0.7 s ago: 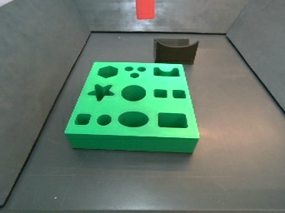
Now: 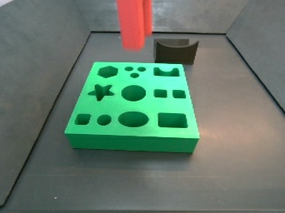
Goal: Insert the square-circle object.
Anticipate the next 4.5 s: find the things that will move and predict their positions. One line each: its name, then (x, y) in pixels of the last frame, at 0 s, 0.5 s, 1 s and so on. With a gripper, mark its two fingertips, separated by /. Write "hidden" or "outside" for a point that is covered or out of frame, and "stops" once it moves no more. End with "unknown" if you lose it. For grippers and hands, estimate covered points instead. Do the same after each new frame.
red square-circle peg: (134, 12) (129, 32) (124, 53) (109, 69) (90, 83) (83, 94) (90, 100) (92, 111) (88, 121) (84, 122)
green shape board: (134, 105) (134, 105) (134, 105) (134, 105) (134, 105) (134, 105) (134, 106) (135, 109) (133, 114) (130, 114)
gripper: outside (146, 31)/(123, 26) (138, 55)/(125, 45) (124, 65)/(120, 53) (85, 91)/(90, 77) (78, 99)/(85, 85) (93, 104)/(99, 90) (94, 119)/(100, 104) (90, 129)/(96, 113) (85, 132)/(92, 116)

